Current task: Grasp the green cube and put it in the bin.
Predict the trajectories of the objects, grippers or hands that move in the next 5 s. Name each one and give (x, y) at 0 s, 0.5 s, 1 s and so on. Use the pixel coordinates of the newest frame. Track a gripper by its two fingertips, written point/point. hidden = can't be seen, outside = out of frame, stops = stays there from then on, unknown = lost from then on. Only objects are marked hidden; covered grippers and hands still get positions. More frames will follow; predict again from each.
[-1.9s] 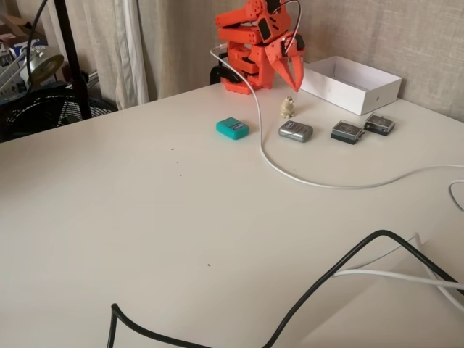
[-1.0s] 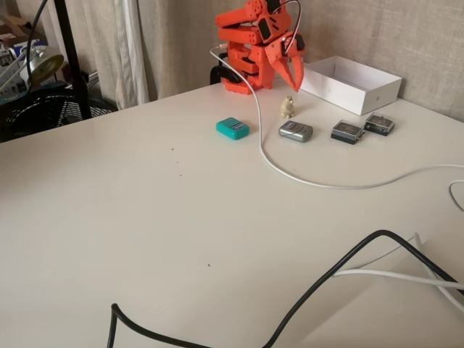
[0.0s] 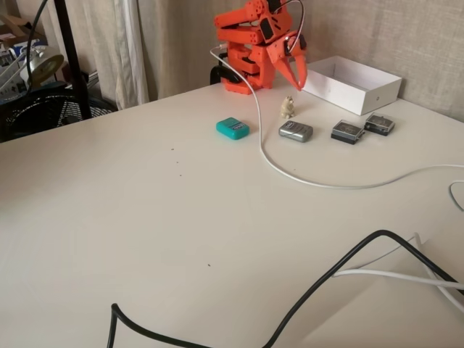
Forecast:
teal green floss case: (233, 128) (233, 128) (233, 128) (233, 128) (233, 128) (233, 128) (233, 128) (230, 130) (236, 134) (326, 81) (417, 28)
orange robot gripper: (299, 90)/(302, 88) (350, 9)/(352, 3) outside outside (240, 100)/(207, 108) (241, 115)/(212, 129) (242, 125)/(215, 141) (240, 125)/(223, 139) (244, 130)/(231, 144) (324, 84)/(329, 81) (405, 38)/(428, 18)

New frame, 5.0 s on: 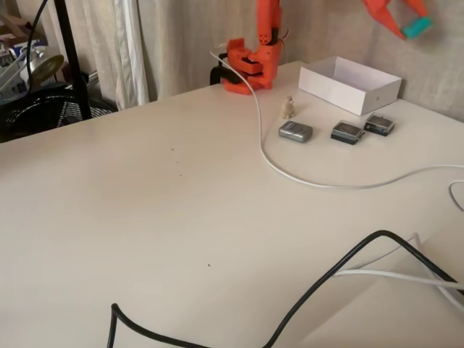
teal green floss case: (417, 28) (385, 50) (370, 76) (365, 90) stops
orange robot gripper: (405, 38)/(428, 18) (372, 58)/(395, 46) (359, 67)/(387, 57) (381, 67)/(414, 50) (376, 57)/(410, 22) (320, 64)/(341, 30) (309, 80)/(319, 67) (303, 87)/(308, 83) (302, 88)/(304, 86) stops

